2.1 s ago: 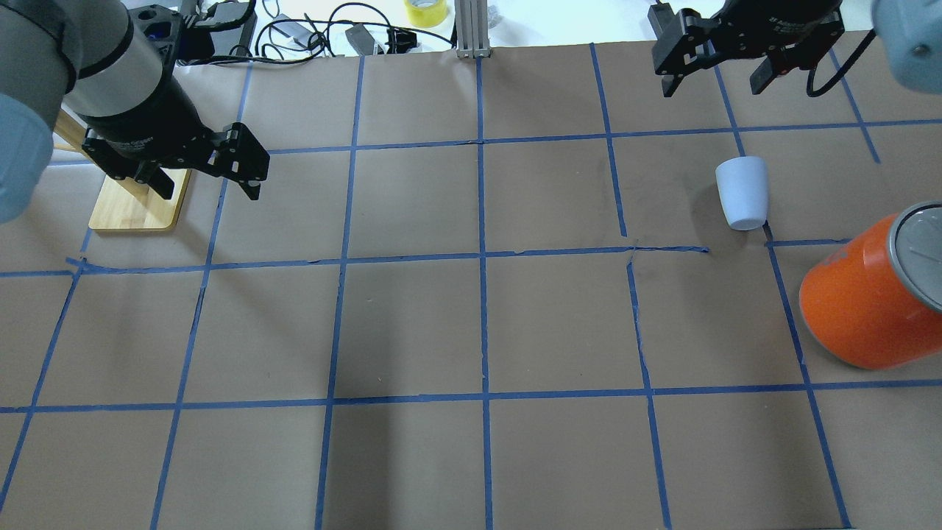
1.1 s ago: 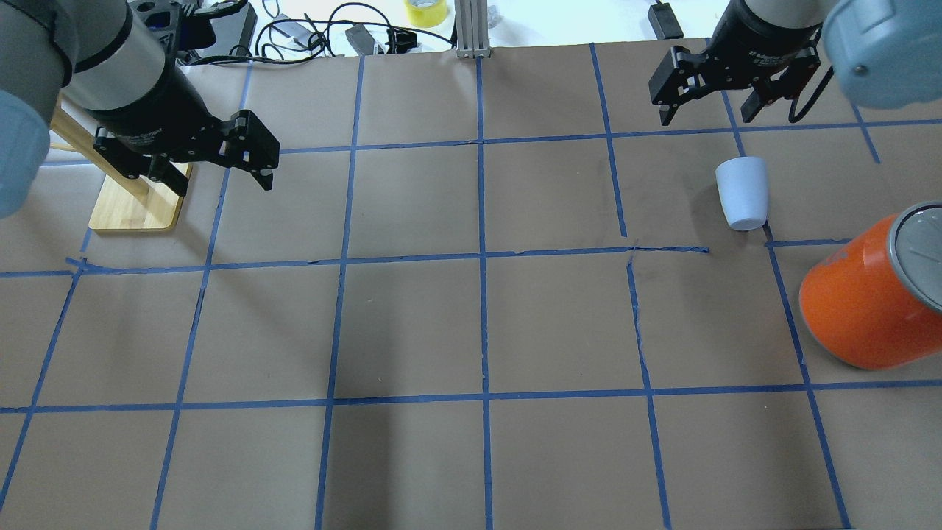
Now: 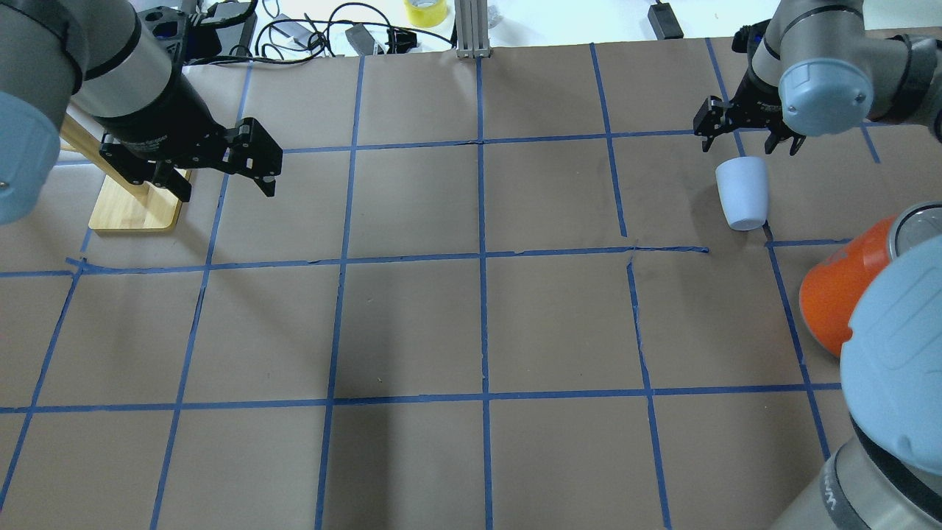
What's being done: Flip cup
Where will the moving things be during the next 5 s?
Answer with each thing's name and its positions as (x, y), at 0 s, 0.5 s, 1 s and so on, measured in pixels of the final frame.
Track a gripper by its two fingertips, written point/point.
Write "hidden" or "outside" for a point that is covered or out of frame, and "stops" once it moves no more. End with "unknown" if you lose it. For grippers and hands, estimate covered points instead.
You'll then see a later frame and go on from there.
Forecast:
pale blue cup: (742, 193) (742, 193) (742, 193) (742, 193) (744, 193) (750, 193) (736, 180) (696, 157) (621, 156) (529, 162) (466, 191)
robot's left gripper: (193, 195)/(270, 190) (191, 194)/(269, 189) (192, 195)/(269, 190) (193, 195)/(270, 190) (190, 195)/(268, 191) (185, 195)/(263, 191) (160, 196)/(240, 195) (118, 196)/(201, 192) (100, 197)/(182, 185) stops
robot's right gripper: (709, 147)/(765, 150) (714, 173)/(769, 174) (716, 184)/(770, 186) (717, 185)/(770, 187) (716, 189)/(756, 191) (733, 189)/(749, 189) (730, 175)/(746, 174) (675, 153)/(689, 148) (601, 152)/(614, 145) (506, 158)/(518, 150) (438, 195)/(446, 182)

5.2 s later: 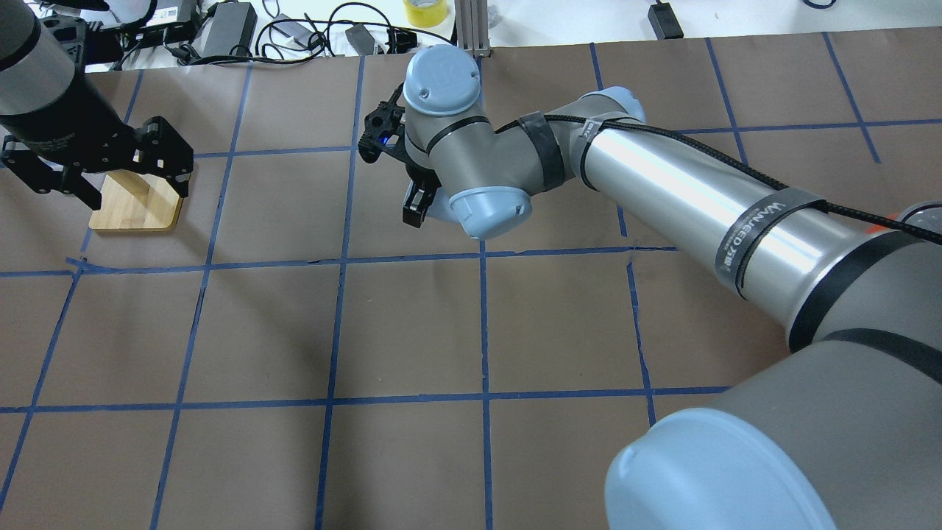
pale blue cup: (445, 200) (425, 227) (437, 227) stops
robot's left gripper: (102, 204)/(183, 192) (104, 207)/(184, 195) (104, 208)/(184, 197) (105, 210)/(185, 198) (107, 210)/(186, 198) (108, 211)/(187, 199) (108, 211)/(188, 200) (133, 215)/(209, 202) (237, 215)/(297, 196) (317, 198)/(363, 174) (368, 206)/(409, 185)
robot's right gripper: (424, 205)/(430, 192) (406, 235)/(408, 221) (427, 232)/(428, 218) (434, 238)/(436, 221) (439, 253)/(443, 221) (441, 244)/(446, 211) (480, 205)/(497, 158) (581, 154)/(627, 111) (675, 153)/(750, 141) (716, 166)/(804, 171) (689, 149)/(777, 151)

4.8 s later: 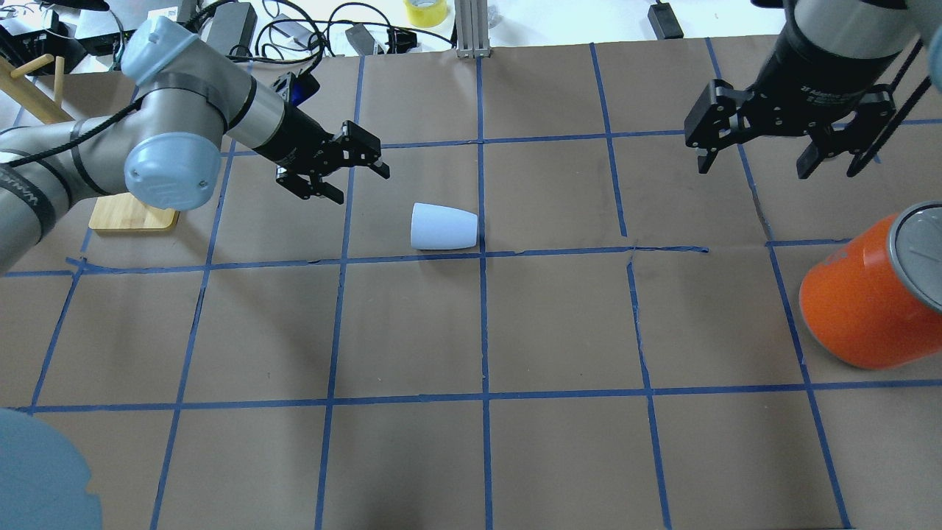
pale blue cup: (445, 227) (445, 227) (432, 216) (418, 203) (404, 191) (370, 185) (330, 181) (290, 176) (281, 177) stops
robot's left gripper: (343, 198)/(386, 174) (387, 212)/(428, 194) (409, 220)/(448, 204) (433, 216)/(448, 209) (422, 182)/(426, 180) (380, 147)/(384, 145) (305, 133)/(310, 133) (293, 161)/(297, 162) (296, 168)/(300, 168) (276, 163)/(312, 166) (234, 141)/(293, 144)
robot's right gripper: (706, 165)/(795, 170) (665, 138)/(749, 137) (623, 115)/(703, 110) (645, 104)/(723, 105) (645, 113)/(722, 113) (642, 124)/(717, 124) (641, 126)/(716, 126) (641, 127)/(716, 126) (640, 127)/(716, 127) (639, 135)/(714, 135) (639, 138)/(714, 137)

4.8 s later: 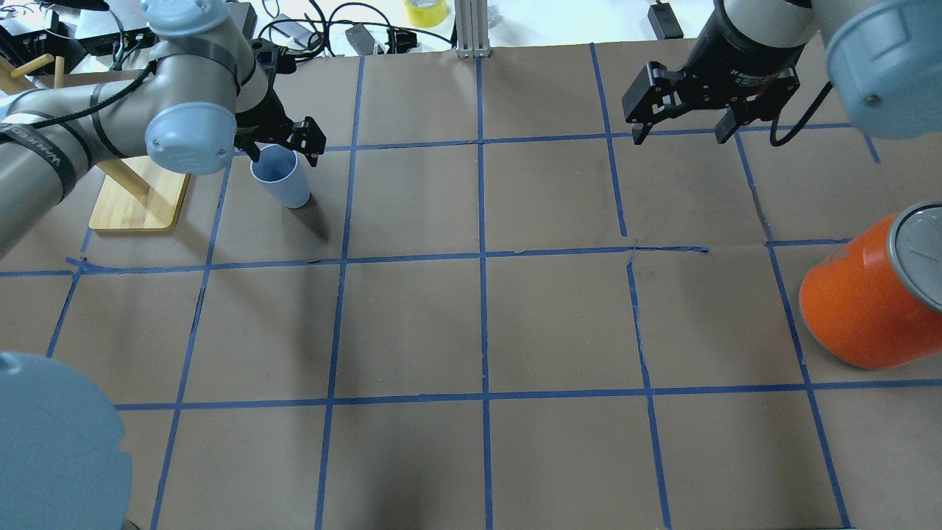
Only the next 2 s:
robot's left gripper: (259, 157)/(312, 160) (193, 122)/(261, 124) (166, 139)/(243, 136) (190, 143)/(263, 137) (195, 142)/(267, 136)
robot's right gripper: (639, 137)/(714, 137) (639, 138)/(714, 138) (639, 138)/(714, 138) (639, 137)/(714, 137) (666, 142)/(688, 142)

